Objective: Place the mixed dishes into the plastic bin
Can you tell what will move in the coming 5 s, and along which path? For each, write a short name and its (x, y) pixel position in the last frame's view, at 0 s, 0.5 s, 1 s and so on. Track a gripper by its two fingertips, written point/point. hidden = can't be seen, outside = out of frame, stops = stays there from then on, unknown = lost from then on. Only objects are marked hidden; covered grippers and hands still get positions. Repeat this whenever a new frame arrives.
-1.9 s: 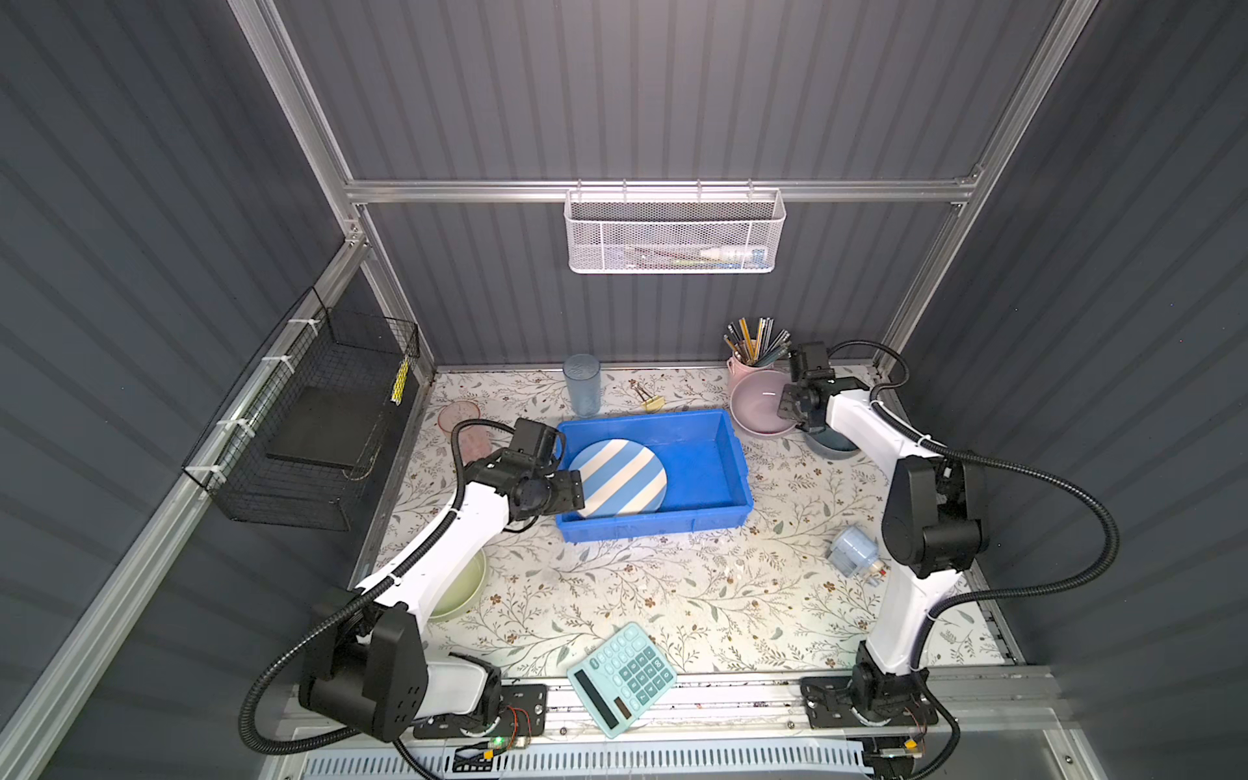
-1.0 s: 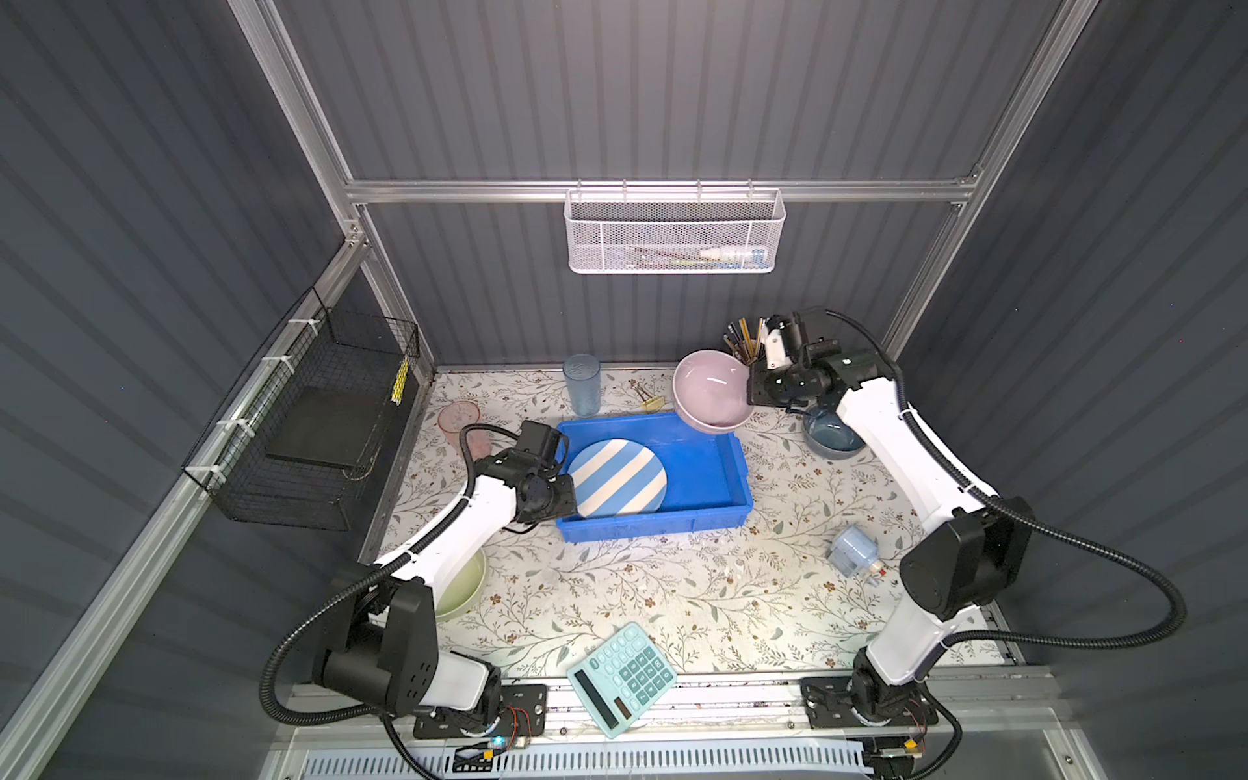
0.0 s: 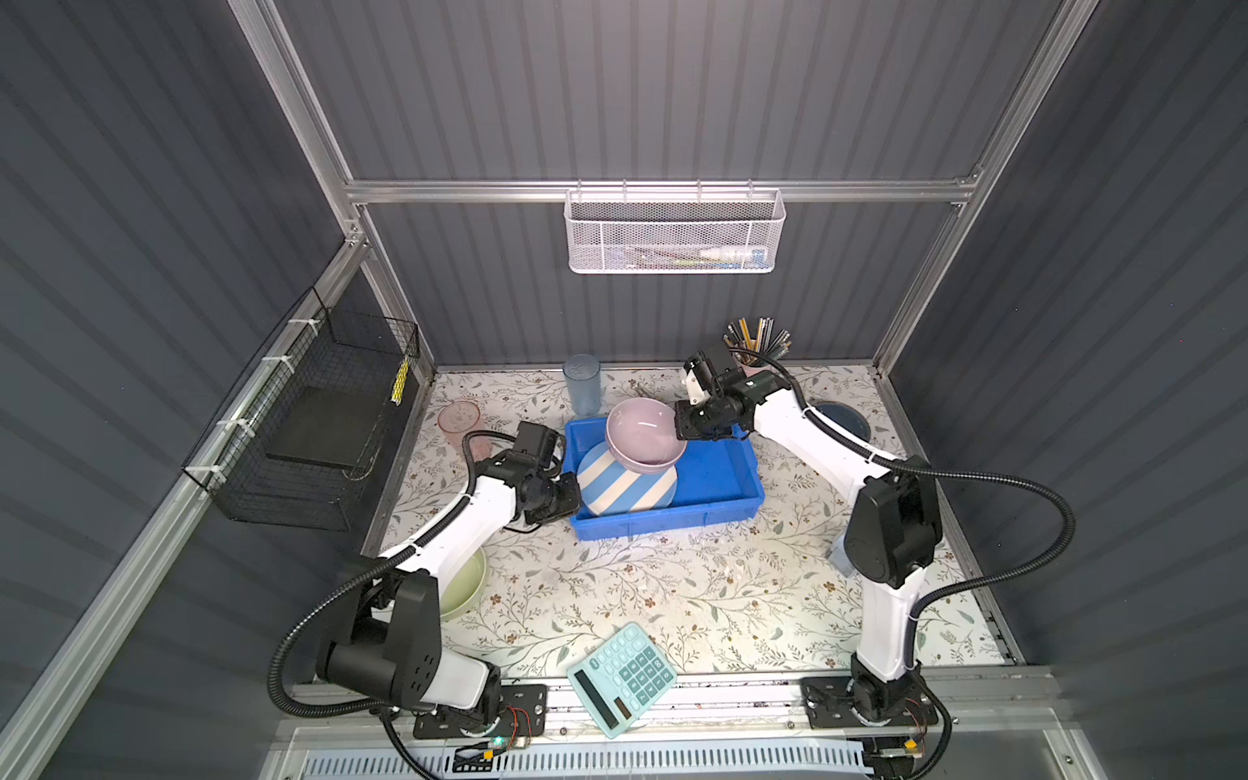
pink bowl: (643, 435) (637, 453) (632, 461) stops
light green bowl: (449, 583) (449, 583) (449, 583) (449, 583) (449, 583) (449, 583) (449, 583) (452, 583) (459, 569) (478, 506) (510, 463)
robot's left gripper: (573, 504)/(581, 502) (572, 505)/(588, 500) (547, 502)/(572, 495) (529, 509)/(558, 502) (522, 508)/(553, 501) (495, 527)/(527, 519) (471, 551)/(494, 540) (486, 556)/(490, 554) (495, 542)/(498, 541) (505, 489)/(507, 488) (551, 436)/(554, 435)
robot's right gripper: (676, 429)/(679, 429) (668, 452)/(671, 452) (662, 449)/(665, 449) (661, 453)/(664, 452) (650, 446)/(668, 443) (662, 427)/(697, 421) (701, 451)/(737, 449) (718, 465)/(754, 464) (720, 471)/(757, 471) (724, 470)/(761, 469) (730, 475)/(768, 476)

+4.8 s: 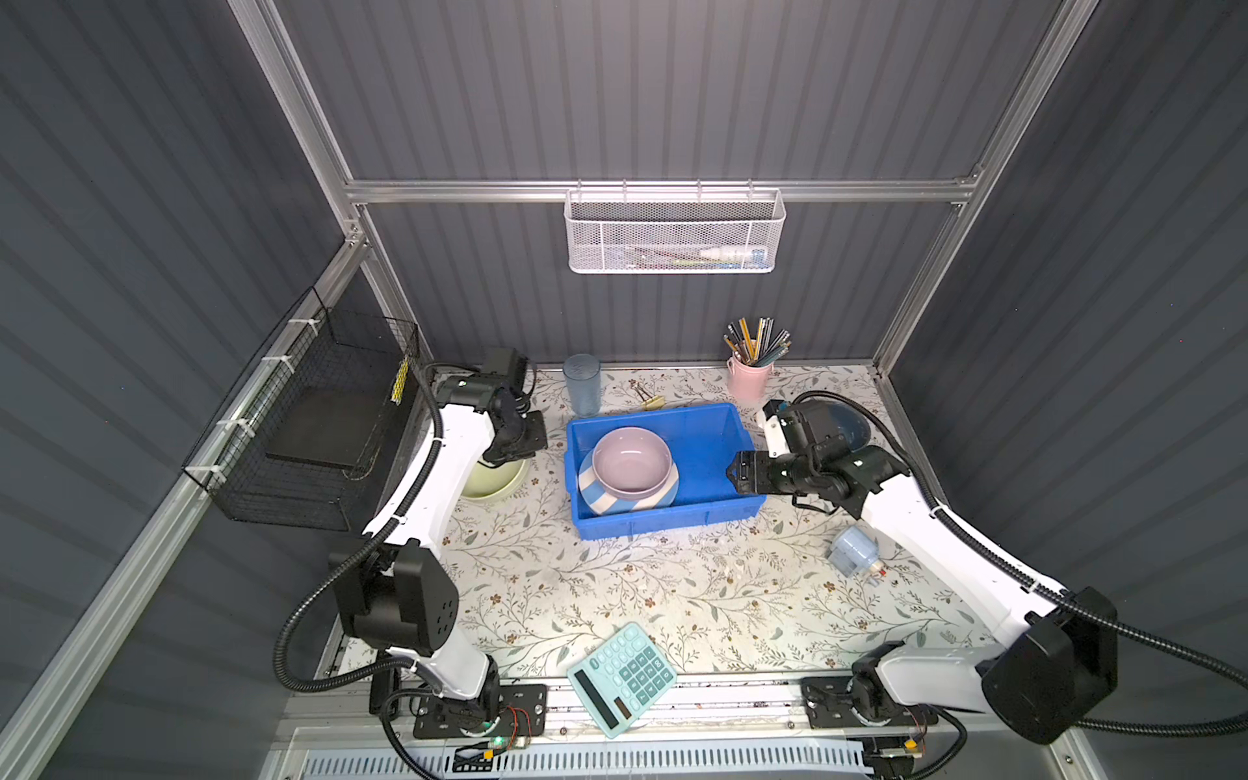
light green bowl: (489, 468) (542, 455) (594, 443) (627, 441) (628, 453) stops
robot's left gripper: (528, 450)/(531, 449) (587, 416)/(590, 416) (655, 438)/(658, 439) (661, 445)/(663, 446) (662, 456)/(665, 457) stops
robot's right gripper: (727, 472)/(766, 473) (734, 476)/(773, 478) (747, 477)/(788, 481) (754, 482)/(796, 487) stops

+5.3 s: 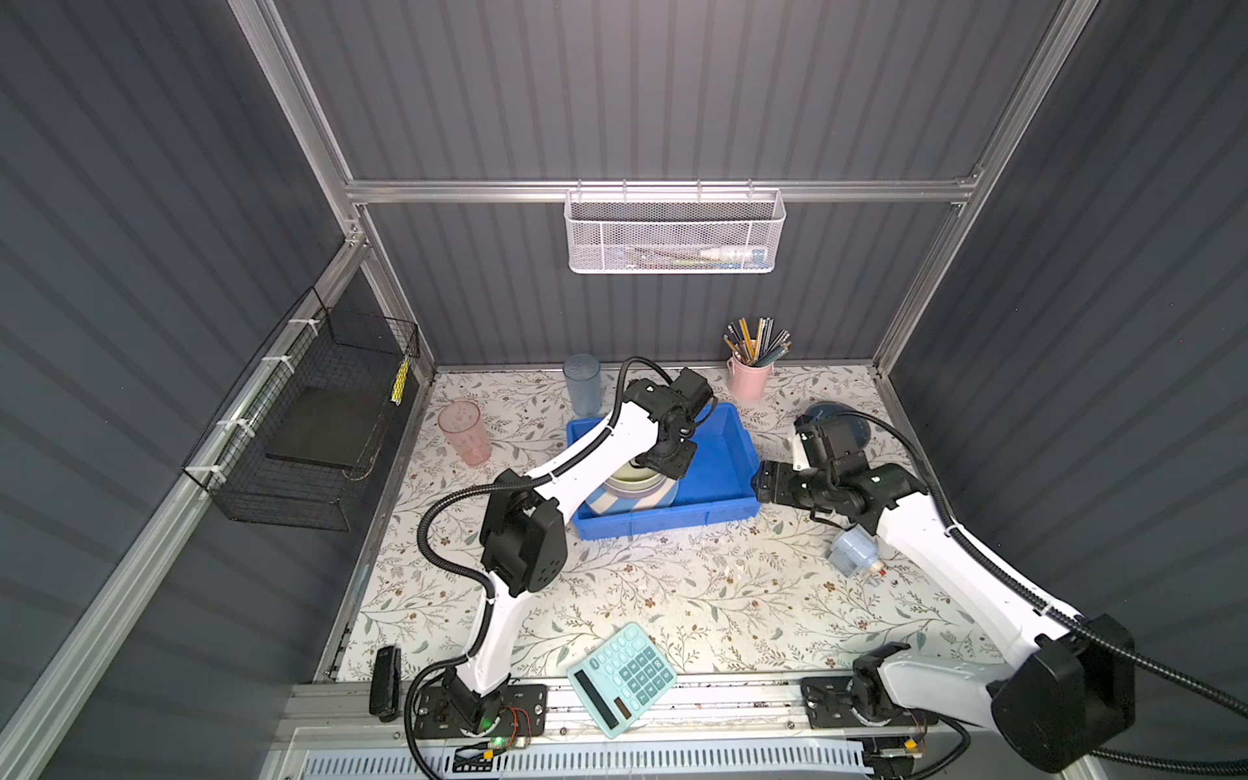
dark blue bowl: (835, 429) (835, 429) (835, 429) (834, 429) (832, 430) (822, 430) (791, 414) (759, 398) (712, 400) (650, 422) (635, 434)
robot's left gripper: (657, 460)/(674, 467) (591, 423)/(634, 429) (513, 448)/(563, 444) (503, 473)/(552, 467) (500, 475)/(548, 469) (496, 475)/(544, 468) stops
robot's right gripper: (753, 482)/(794, 489) (793, 444)/(833, 457) (842, 432)/(877, 449) (859, 443)/(881, 455) (853, 446)/(864, 452) (853, 450)/(856, 452) (847, 442)/(850, 444) (804, 410)/(807, 411) (738, 394)/(742, 394) (674, 411)/(677, 410) (660, 423)/(664, 422)

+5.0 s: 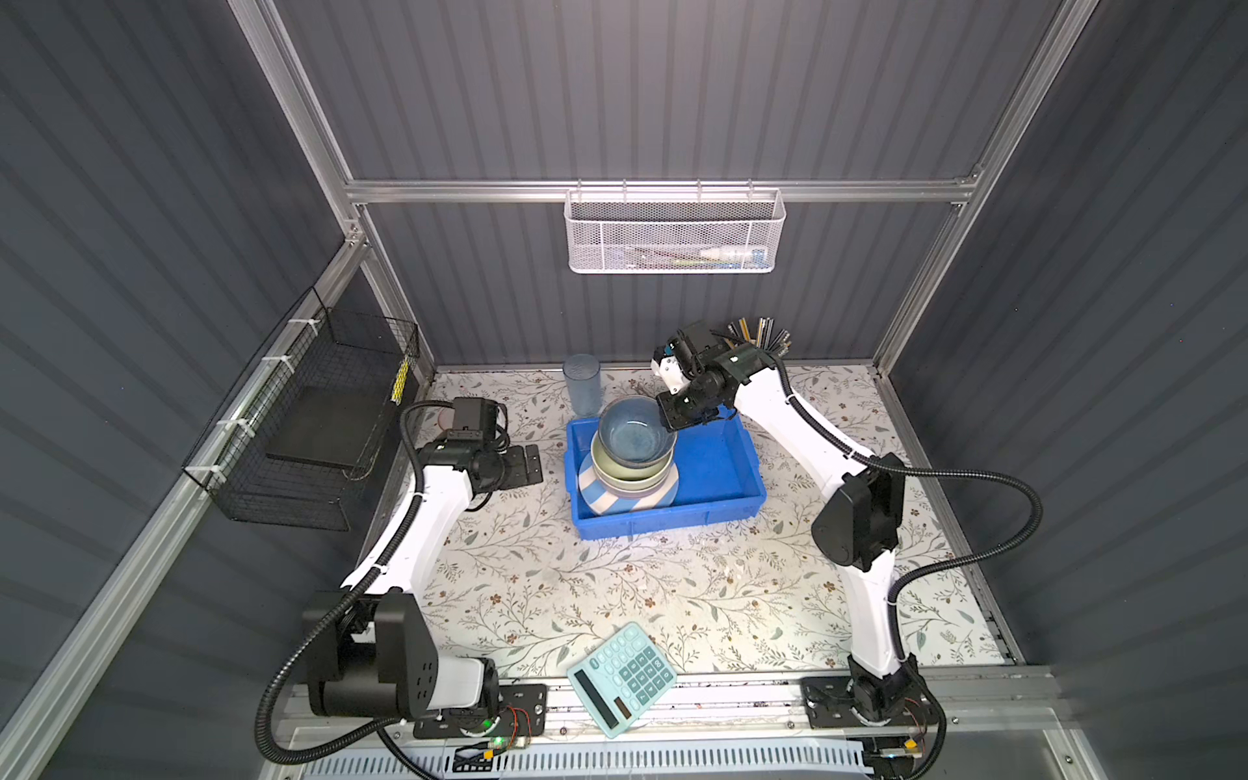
robot's left gripper: (488, 475)/(535, 465) (488, 475)/(536, 465) (488, 476)/(535, 465) (488, 476)/(535, 465) (487, 476)/(534, 465) (487, 476)/(534, 465) (487, 476)/(535, 465) (488, 475)/(535, 464) (489, 475)/(535, 464) (479, 469)/(519, 459) (462, 406)/(493, 402)
robot's right gripper: (661, 423)/(664, 422) (653, 432)/(656, 431) (656, 433)/(660, 432) (654, 435)/(659, 433) (651, 436)/(660, 432) (648, 437)/(661, 431) (650, 434)/(666, 427) (668, 429)/(696, 417) (722, 458)/(758, 452) (733, 465)/(769, 464) (728, 470)/(762, 469)

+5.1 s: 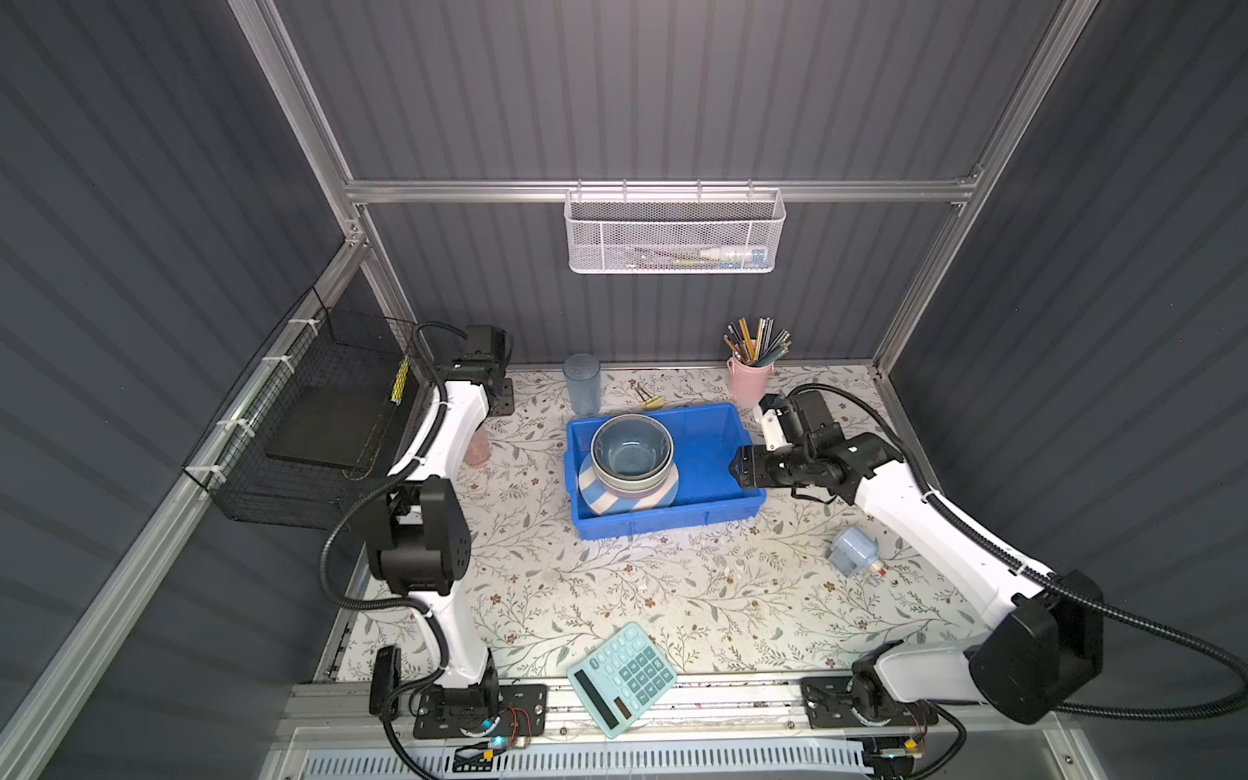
translucent pink cup: (464, 431) (464, 431) (462, 435) (491, 447) (520, 463) (534, 472) (534, 472) (534, 472) (533, 465) (531, 456) (553, 418)
robot's left gripper: (465, 402)/(492, 400) (466, 418)/(482, 418) (481, 422)/(482, 422) (509, 429)/(510, 429) (546, 454)/(551, 454) (540, 455)/(561, 454) (500, 440)/(524, 439) (505, 463)/(517, 462) (512, 464)/(516, 464) (509, 453)/(511, 453) (519, 408)/(521, 408)
robot's right gripper: (730, 469)/(764, 468) (737, 476)/(770, 475) (737, 478)/(770, 477) (736, 478)/(770, 477) (735, 477)/(768, 477) (735, 477)/(768, 477) (735, 478)/(768, 478) (735, 478)/(768, 479) (735, 479)/(768, 479) (735, 478)/(768, 479) (715, 450)/(748, 447)

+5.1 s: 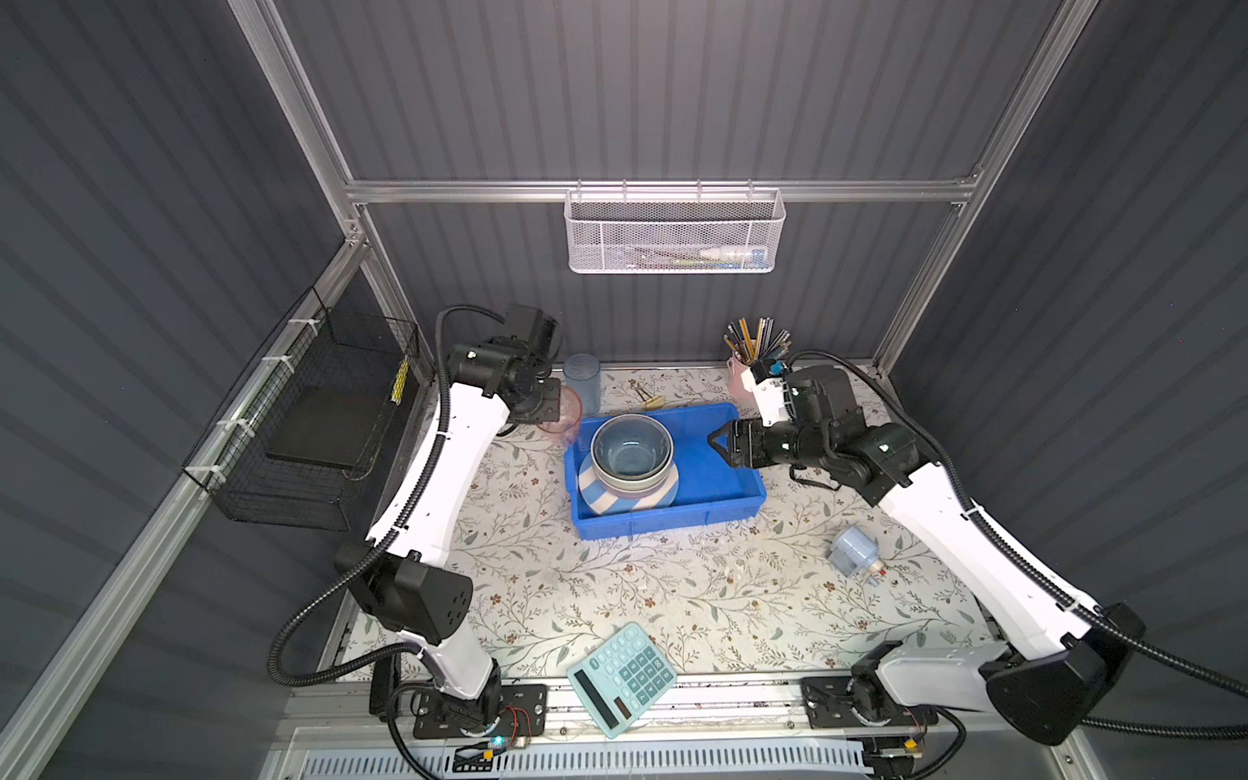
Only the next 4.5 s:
translucent pink cup: (558, 409) (632, 408) (667, 415) (671, 413) (673, 411) (673, 411) (681, 414) (694, 417) (723, 419) (735, 417)
robot's left gripper: (533, 409)/(535, 409) (607, 403)/(608, 403) (650, 407)/(651, 408) (654, 400)/(655, 400) (652, 403)/(654, 404) (654, 404)/(655, 404) (652, 401)/(663, 403) (647, 398)/(677, 405) (597, 395)/(632, 399) (589, 399)/(624, 402)
robot's right gripper: (709, 440)/(741, 436) (680, 413)/(712, 406) (675, 409)/(706, 403) (679, 411)/(704, 406) (689, 405)/(699, 403) (692, 407)/(698, 406) (701, 410)/(705, 409) (719, 412)/(723, 411) (746, 416)/(748, 416) (762, 415)/(765, 415)

